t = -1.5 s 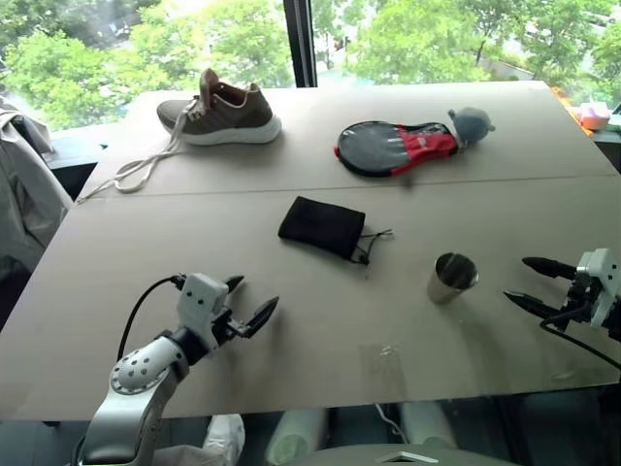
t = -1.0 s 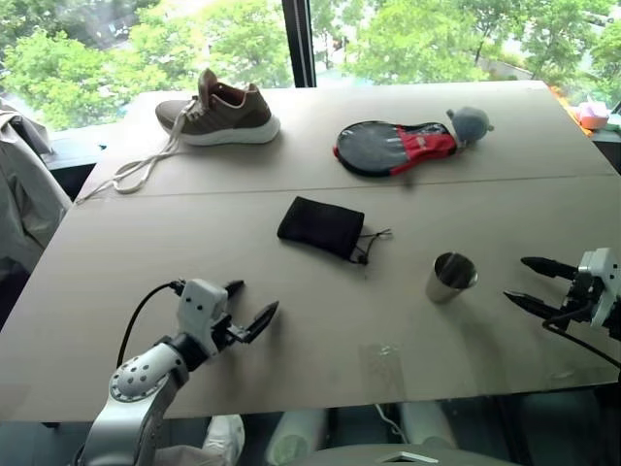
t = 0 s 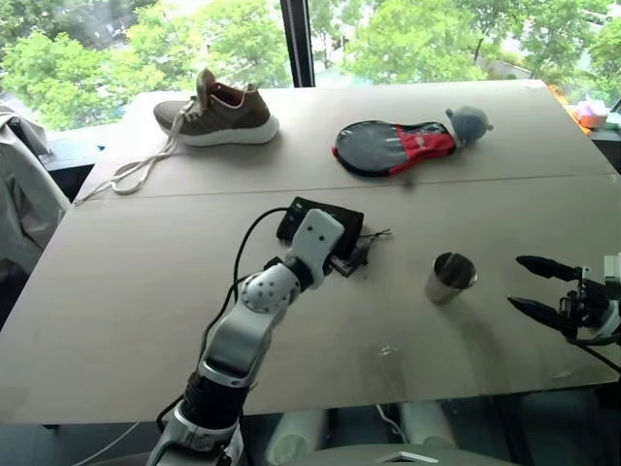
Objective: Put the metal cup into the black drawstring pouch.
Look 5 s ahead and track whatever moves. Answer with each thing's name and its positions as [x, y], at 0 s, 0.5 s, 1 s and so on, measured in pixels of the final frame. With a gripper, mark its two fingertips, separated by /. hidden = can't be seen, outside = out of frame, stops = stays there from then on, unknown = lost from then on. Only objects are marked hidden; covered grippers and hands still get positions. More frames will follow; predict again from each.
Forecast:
black drawstring pouch: [322, 228] [309, 219] [295, 209] [284, 203] [284, 206] [316, 188] [348, 170] [356, 173] [356, 177] [363, 169] [370, 188]
metal cup: [452, 278] [452, 278] [452, 278] [454, 278] [466, 278] [434, 231] [389, 199] [378, 172] [381, 183] hidden hidden
left gripper: [336, 221]/[371, 243] [316, 219]/[346, 237] [296, 218]/[321, 232] [281, 219]/[300, 229] [281, 228]/[293, 233] [315, 197]/[322, 201] [345, 172]/[350, 176] [361, 175]/[366, 178] [373, 175]/[378, 178] [387, 178]/[391, 182] [388, 179]/[392, 183]
right gripper: [515, 258]/[507, 298] [520, 239]/[509, 280] [525, 220]/[510, 262] [501, 222]/[484, 276] [470, 281]/[466, 326] [433, 237]/[428, 261] [384, 207]/[378, 217] [370, 179]/[365, 189] [366, 184]/[361, 193] [375, 178]/[369, 188] [366, 196]/[358, 211]

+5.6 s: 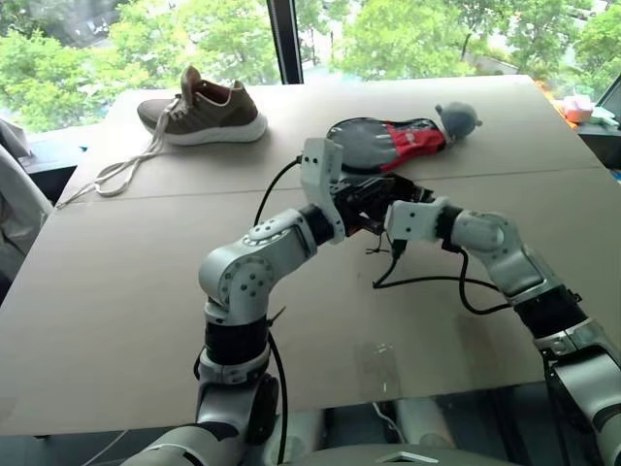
black drawstring pouch: [380, 195] [381, 187] [379, 172] [384, 161] [380, 155] [376, 153] [343, 134] [363, 179] [377, 163] stops
left gripper: [389, 179]/[393, 183] [369, 164]/[373, 168] [372, 147]/[376, 152] [372, 134]/[376, 139] [370, 127]/[374, 132] [366, 124]/[370, 129] [335, 103]/[340, 109] [359, 92]/[373, 100] [380, 69]/[409, 87] [381, 66]/[407, 91] [390, 73]/[412, 96]
right gripper: [364, 198]/[355, 215] [380, 207]/[368, 232] [384, 204]/[372, 231] [369, 194]/[354, 214] [358, 184]/[346, 194] [356, 182]/[352, 185] [407, 187]/[403, 195] [436, 102]/[433, 110] [416, 23]/[414, 35] [401, 18]/[398, 30] [397, 13]/[394, 26]

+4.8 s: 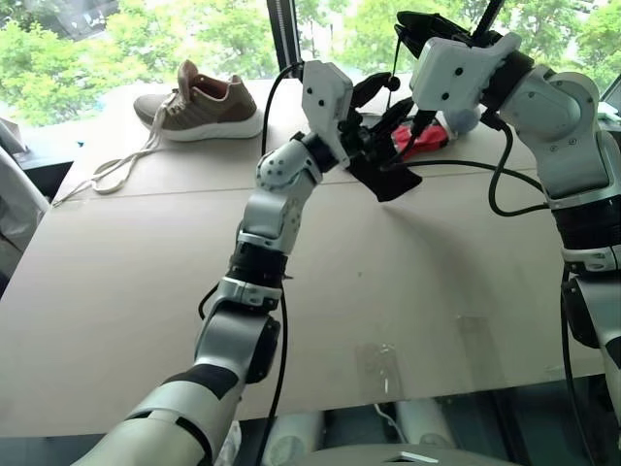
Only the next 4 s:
black drawstring pouch: [380, 165] [370, 167] [365, 156] [370, 172] [369, 168] [369, 165] [375, 161] [409, 148] [442, 135]
left gripper: [390, 73]/[413, 99] [390, 74]/[410, 93] [392, 64]/[409, 80] [391, 64]/[405, 82] [394, 73]/[402, 80] [387, 90]/[396, 97] [381, 114]/[390, 123] [370, 129]/[385, 143] [359, 143]/[379, 162]

